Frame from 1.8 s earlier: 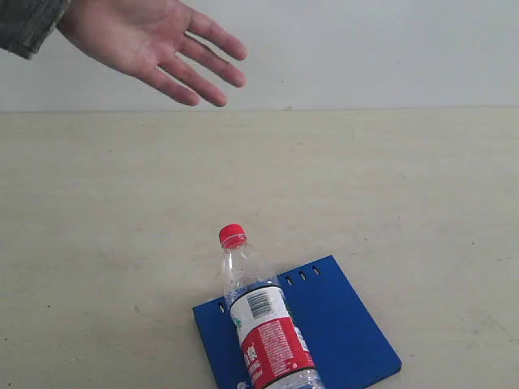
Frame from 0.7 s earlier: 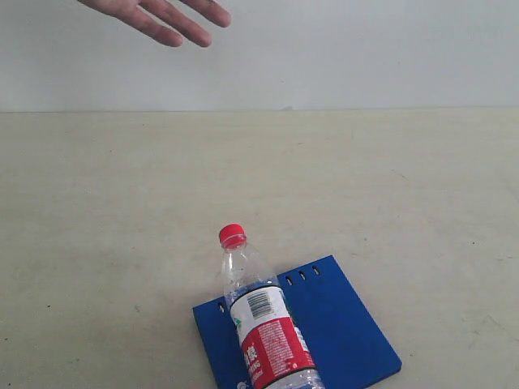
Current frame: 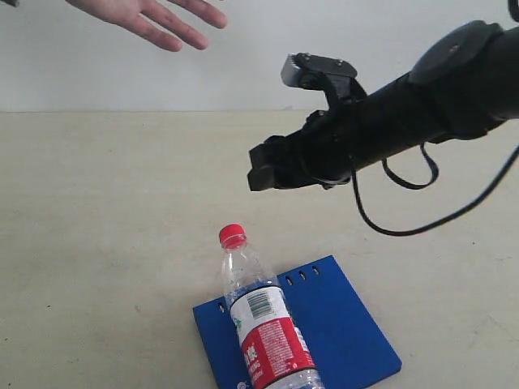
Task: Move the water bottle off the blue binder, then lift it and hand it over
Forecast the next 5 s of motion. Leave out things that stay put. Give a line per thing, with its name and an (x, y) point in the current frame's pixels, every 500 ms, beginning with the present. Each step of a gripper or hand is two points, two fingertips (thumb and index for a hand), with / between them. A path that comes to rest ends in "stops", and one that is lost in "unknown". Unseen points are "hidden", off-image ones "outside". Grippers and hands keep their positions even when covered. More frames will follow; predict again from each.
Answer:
clear water bottle with red cap and label: (268, 323) (264, 325) (261, 327) (345, 288) (422, 237) (462, 149) (470, 132) (480, 152) (484, 151) (484, 148) (484, 146)
right gripper: (251, 182)/(253, 156) (230, 215)/(230, 184) (208, 248)/(208, 212) (294, 208)/(287, 175) (380, 157)/(368, 130) (451, 77)/(438, 65) (465, 70)/(451, 61) (455, 82)/(451, 70) (416, 147)/(412, 135) (376, 215)/(370, 204) (349, 282)/(342, 270)
human hand: (175, 0)/(225, 0) (169, 0)/(219, 0) (162, 0)/(212, 0) (157, 0)/(206, 0) (153, 0)/(201, 0) (155, 0)/(204, 0) (158, 0)/(207, 0) (157, 0)/(206, 0) (155, 0)/(203, 0) (152, 0)/(200, 0) (148, 0)/(197, 0)

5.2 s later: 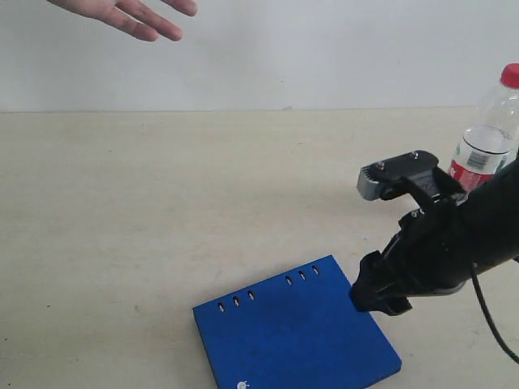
blue ring binder: (293, 339) (293, 339) (293, 339) (293, 339) (293, 339) (287, 335) (291, 318) (310, 322) (320, 318) (304, 340) (293, 353)
left gripper: outside (25, 336)/(18, 321) (88, 320)/(84, 302) (141, 342)/(136, 334) (201, 314)/(185, 322) (212, 312)/(197, 327) (216, 310)/(203, 324) (205, 290)/(189, 305) (236, 280)/(230, 277) (260, 292)/(255, 271) (270, 299)/(260, 276)
right gripper: (360, 307)/(352, 294) (354, 317)/(346, 297) (346, 280)/(340, 261) (352, 290)/(354, 275) (349, 304)/(381, 305) (316, 291)/(343, 299) (315, 289)/(339, 296) (340, 307)/(359, 306) (350, 305)/(366, 303) (331, 330)/(347, 323) (321, 340)/(338, 331)
human hand: (146, 0)/(195, 0) (144, 0)/(192, 0) (143, 0)/(191, 0) (144, 0)/(192, 0) (142, 0)/(190, 1) (141, 0)/(188, 2) (141, 0)/(188, 3) (139, 0)/(186, 4) (139, 0)/(187, 1) (137, 0)/(185, 0) (134, 0)/(181, 0)

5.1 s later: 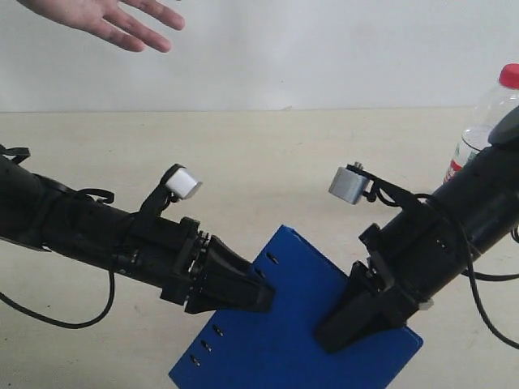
blue ring binder: (292, 355) (283, 326) (201, 240) (139, 217) (127, 142) (169, 77) (207, 48) (216, 44) (224, 39) (217, 63) (228, 56)
left gripper: (272, 300)/(261, 277) (281, 307)/(269, 297) (223, 230)/(209, 235) (163, 219)/(153, 209) (150, 157)/(145, 131) (139, 106)/(140, 86) (93, 124)/(92, 102) (114, 214)/(106, 197) (164, 307)/(159, 295) (158, 299)/(153, 287) outside
right gripper: (320, 340)/(337, 332) (312, 296)/(328, 290) (483, 222)/(475, 211) (500, 216)/(489, 203) outside outside outside outside outside outside outside
human hand: (133, 0)/(180, 0) (131, 0)/(178, 0) (149, 0)/(197, 0) (150, 0)/(196, 0) (157, 22)/(201, 10) (179, 27)/(221, 13) (193, 0)/(234, 0) (202, 0)/(241, 0) (213, 0)/(248, 0) (216, 0)/(239, 0) (215, 0)/(237, 0)

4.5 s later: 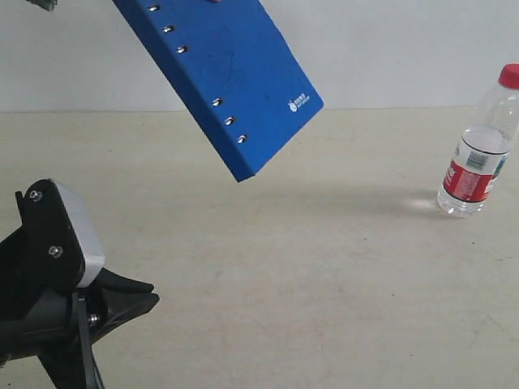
blue ring binder: (217, 63) (228, 56) (236, 52) (235, 60) (225, 53) (202, 69) (183, 76) (172, 71) (180, 79) (160, 73) (147, 72)
human hand: (216, 0)/(239, 0) (215, 0)/(237, 0) (215, 0)/(236, 0) (221, 0)/(242, 0) (212, 0)/(237, 0) (200, 0)/(225, 0) (189, 0)/(214, 0) (180, 0)/(204, 0) (191, 6)/(212, 4) (168, 2)/(192, 1) (155, 4)/(180, 2)

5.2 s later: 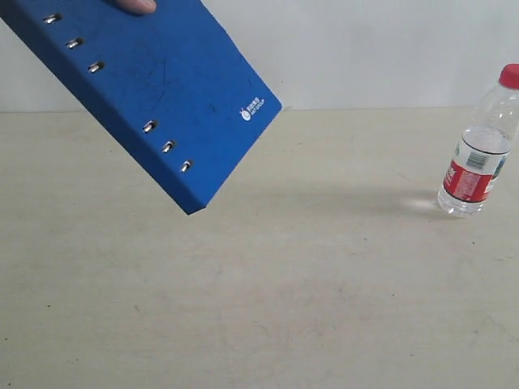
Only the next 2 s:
blue ring binder: (143, 74) (151, 78) (156, 82) (153, 83) (148, 82)
human hand: (152, 7)/(176, 4) (161, 10)/(184, 7) (167, 13)/(189, 9) (165, 13)/(187, 9) (159, 12)/(182, 8)

